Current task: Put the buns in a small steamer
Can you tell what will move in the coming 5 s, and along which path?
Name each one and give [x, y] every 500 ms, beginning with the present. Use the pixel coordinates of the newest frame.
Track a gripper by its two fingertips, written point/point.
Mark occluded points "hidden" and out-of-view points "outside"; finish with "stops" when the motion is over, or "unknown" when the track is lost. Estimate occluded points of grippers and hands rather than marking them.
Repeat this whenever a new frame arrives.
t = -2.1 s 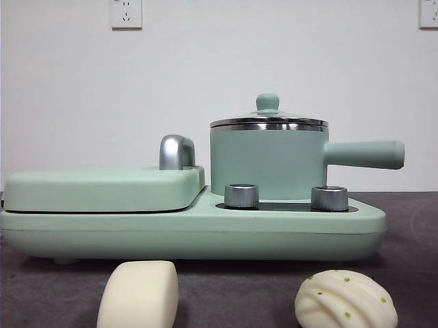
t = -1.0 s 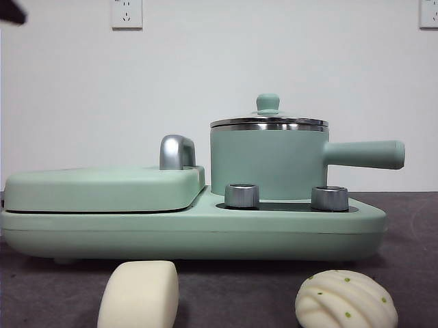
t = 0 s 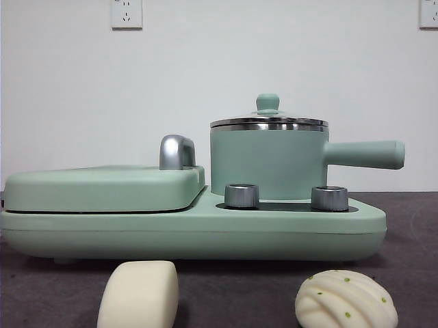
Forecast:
glass pot lid with green knob: [269, 115] [269, 115] [269, 115] [269, 115] [269, 115] [269, 115] [270, 114] [264, 90] [229, 47] [165, 60] [132, 65]
left gripper: outside outside [126, 20]/[154, 1] [182, 54]/[221, 11] [222, 86]/[264, 60] [251, 111]/[295, 96] [260, 109]/[284, 105] [253, 82]/[278, 78] [217, 32]/[243, 29] [157, 47]/[179, 46] [126, 54]/[146, 54]
right gripper: outside outside outside outside outside outside outside outside outside [223, 21]/[299, 100] [145, 150]/[238, 191]

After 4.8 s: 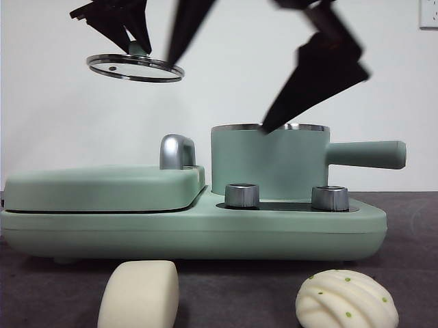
glass pot lid with green knob: [136, 65] [128, 66] [125, 66] stops
plain white rectangular bun: [139, 298] [139, 298] [154, 209] [220, 110] hidden hidden hidden hidden hidden hidden hidden
left gripper: [129, 54]/[150, 53] [121, 55]/[142, 54] [118, 55]/[139, 55] stops
right gripper: [169, 66]/[264, 131] [116, 252]/[206, 265] [127, 217]/[189, 213] [208, 109]/[240, 108] [243, 113]/[267, 114] [240, 142]/[267, 144] [224, 107]/[262, 116] outside [426, 92]/[437, 89] [378, 219]/[413, 206] [332, 306]/[382, 280]

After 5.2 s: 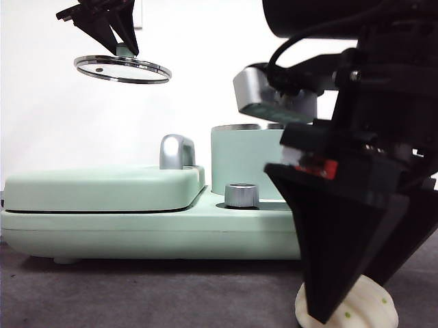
glass pot lid with green knob: [123, 67] [123, 67] [123, 67] [123, 67] [123, 67] [123, 67] [133, 66] [187, 61] [254, 58] [267, 91] [269, 109]
swirled bun with green flecks: [346, 303] [308, 157] [288, 65] [290, 122] hidden hidden hidden hidden hidden hidden hidden
left gripper: [116, 55]/[137, 55] [116, 55]/[137, 55] [116, 55]/[137, 55] [116, 55]/[137, 55] [116, 55]/[137, 55] [116, 55]/[137, 55] [126, 54]/[148, 54] [177, 45]/[201, 46] [240, 40]/[269, 39] [255, 76]/[282, 75] [258, 96]/[283, 95]
right gripper: [320, 322]/[371, 290] [297, 150]/[331, 140] [281, 62]/[302, 55] [280, 126]/[301, 122] [272, 135]/[301, 135] [269, 119]/[307, 121] [289, 52]/[333, 57] outside outside outside outside

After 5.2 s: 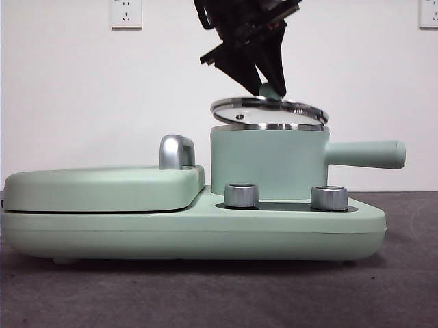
left gripper: [258, 97]/[284, 96] [257, 108]/[285, 105] [255, 109]/[290, 103] outside outside outside outside outside outside outside outside

